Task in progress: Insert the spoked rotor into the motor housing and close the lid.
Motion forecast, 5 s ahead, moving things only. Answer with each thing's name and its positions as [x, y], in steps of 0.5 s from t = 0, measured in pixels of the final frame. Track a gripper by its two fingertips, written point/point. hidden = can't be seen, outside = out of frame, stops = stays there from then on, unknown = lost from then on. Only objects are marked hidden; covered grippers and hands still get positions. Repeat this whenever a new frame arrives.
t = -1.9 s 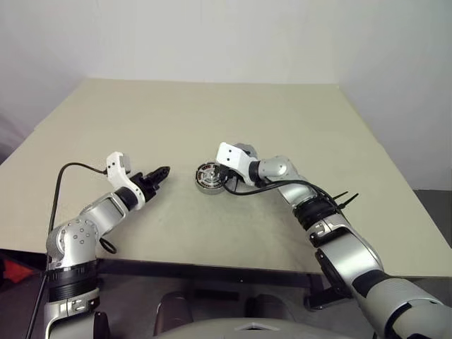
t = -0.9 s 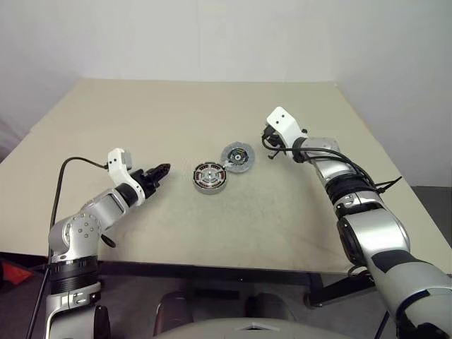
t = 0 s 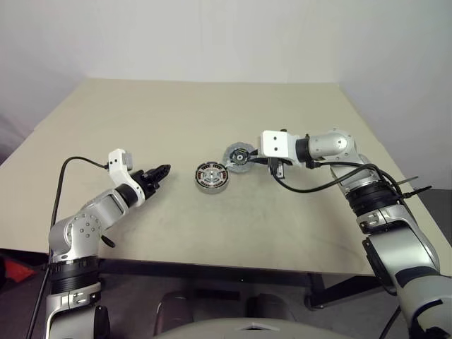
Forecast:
round metal motor housing: [212, 178] [212, 178] [212, 178] [212, 178] [211, 177] [209, 176] [205, 177] [196, 172] [194, 169] stops
round grey motor lid: [241, 157] [241, 157] [241, 157] [240, 157] [238, 157] [236, 157] [235, 160] [230, 162] stops
left gripper: [169, 165]/[171, 166] [172, 167]/[174, 168] [172, 170]/[174, 171] [171, 171]/[173, 172] [170, 172]/[172, 173] [169, 172]/[171, 174] [168, 175]/[170, 177] [170, 177]/[172, 178] [167, 175]/[169, 176] [164, 172]/[166, 173] [165, 170]/[167, 171]
right gripper: [248, 160]/[249, 153] [233, 194]/[230, 189] [227, 188]/[224, 182] [227, 188]/[223, 183] [226, 189]/[222, 183] [221, 186]/[218, 181] [211, 183]/[209, 178] [199, 176]/[198, 171] [210, 158]/[210, 154] [227, 138]/[228, 135] [246, 139]/[247, 137]

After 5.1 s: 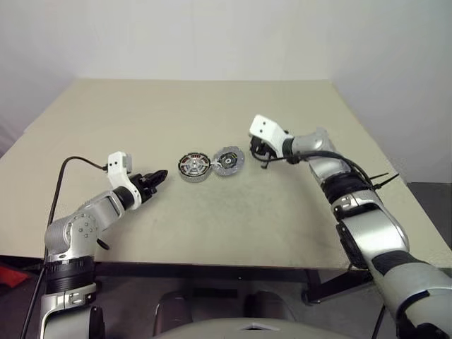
round grey motor lid: [229, 161] [224, 158] [213, 151] [198, 151] [193, 156] [195, 157] [194, 159] [194, 162] stops
left gripper: [166, 169]/[168, 171] [165, 170]/[167, 171] [160, 171]/[162, 173] [159, 171]/[161, 173] [158, 172]/[160, 174] [158, 171]/[160, 173] [160, 170]/[162, 172] [157, 172]/[160, 174] [157, 170]/[160, 172] [153, 168]/[155, 170] [153, 167]/[155, 168]
right gripper: [250, 145]/[251, 143] [237, 162]/[238, 160] [217, 154]/[218, 152] [201, 160]/[202, 158] [194, 171]/[195, 169] [196, 172]/[197, 170] [183, 155]/[184, 153] [187, 160]/[188, 158] [191, 160]/[191, 158] [192, 162]/[195, 159] [189, 155]/[196, 145]

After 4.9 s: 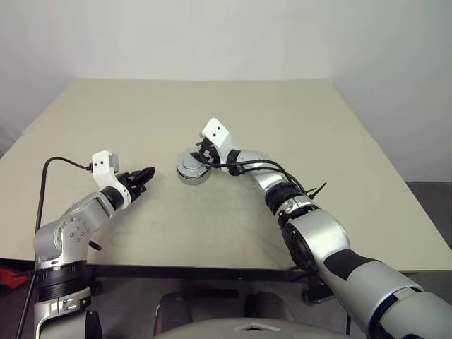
left gripper: [153, 167]/[155, 168] [152, 168]/[154, 170] [151, 170]/[153, 171] [150, 171]/[153, 172] [150, 171]/[152, 172] [150, 171]/[152, 172] [150, 172]/[152, 173] [152, 174]/[154, 175] stops
right gripper: [189, 154]/[196, 144] [186, 159]/[196, 147] [183, 164]/[196, 150] [181, 168]/[195, 153] stops

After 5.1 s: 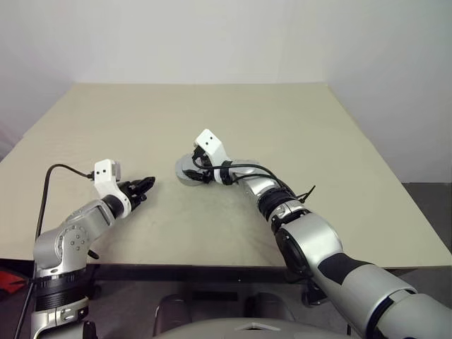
round metal motor housing: [191, 171] [193, 170] [194, 170] [196, 169] [196, 169] [196, 169] [200, 170] stops
round grey motor lid: [191, 167] [193, 166] [195, 166] [196, 166] [197, 166] [197, 165] [200, 165] [202, 166] [205, 166] [205, 165] [202, 166]
left gripper: [153, 177]/[155, 178] [154, 177]/[156, 178] [155, 177]/[157, 179] [161, 170]/[163, 172] [170, 165]/[174, 168] [180, 160]/[185, 165] [182, 160]/[189, 165] [182, 159]/[191, 163] [184, 161]/[193, 165] [185, 162]/[195, 166] [183, 163]/[191, 167]
right gripper: [182, 171]/[194, 156] [183, 171]/[194, 156] [185, 171]/[194, 155] [186, 171]/[194, 155] [186, 171]/[194, 155] [186, 171]/[194, 155] [189, 166]/[201, 149] [193, 155]/[209, 139] [206, 147]/[222, 143] [216, 164]/[224, 167] [203, 164]/[211, 173]

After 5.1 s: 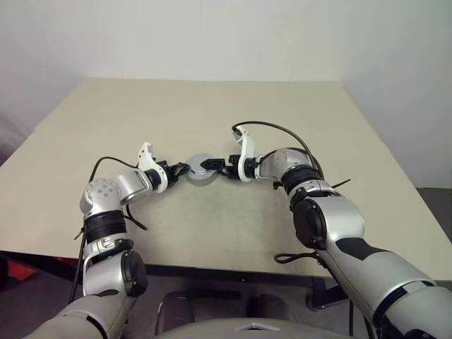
round metal motor housing: [202, 170] [196, 170] [196, 168] [195, 162] [189, 143] [181, 131] [175, 132] [176, 137] [175, 135] [173, 136] [161, 140]
round grey motor lid: [201, 167] [196, 166] [196, 164] [195, 158] [188, 139] [181, 127] [174, 128] [175, 134] [174, 131] [173, 132] [160, 137]
left gripper: [182, 163]/[190, 167] [177, 163]/[183, 167] [177, 164]/[182, 167] [175, 162]/[180, 164] [158, 152]/[162, 152] [143, 144]/[146, 147] [160, 127]/[165, 148] [164, 124]/[167, 147] [164, 128]/[166, 142] [162, 129]/[164, 143] [150, 133]/[152, 147]
right gripper: [200, 165]/[208, 174] [186, 165]/[198, 176] [190, 161]/[199, 172] [190, 154]/[199, 165] [187, 133]/[193, 145] [180, 120]/[186, 135] [173, 120]/[179, 136] [173, 127]/[179, 141] [173, 125]/[179, 139] [172, 124]/[180, 139] [178, 122]/[191, 138]

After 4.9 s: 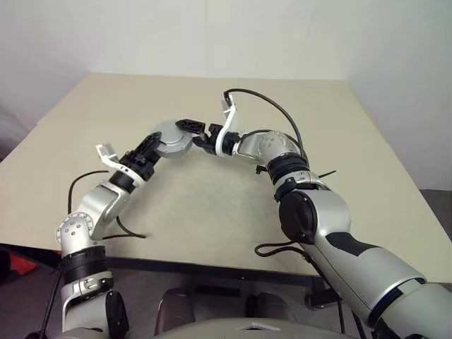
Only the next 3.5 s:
round metal motor housing: [172, 139] [117, 145] [121, 164] [116, 170] [119, 172] stops
round grey motor lid: [171, 136] [116, 141] [121, 160] [115, 167] [118, 169] stops
left gripper: [160, 132]/[162, 146] [107, 139]/[112, 153] [114, 157]/[118, 170] [105, 160]/[111, 179] [127, 174]/[128, 193] [151, 173]/[174, 171] [161, 165]/[183, 170] [162, 162]/[184, 168]
right gripper: [175, 123]/[189, 139] [187, 121]/[200, 136] [191, 124]/[204, 138] [190, 125]/[204, 139] [196, 134]/[208, 143] [234, 178]/[241, 161] [250, 190]/[252, 168] [238, 179]/[244, 157]

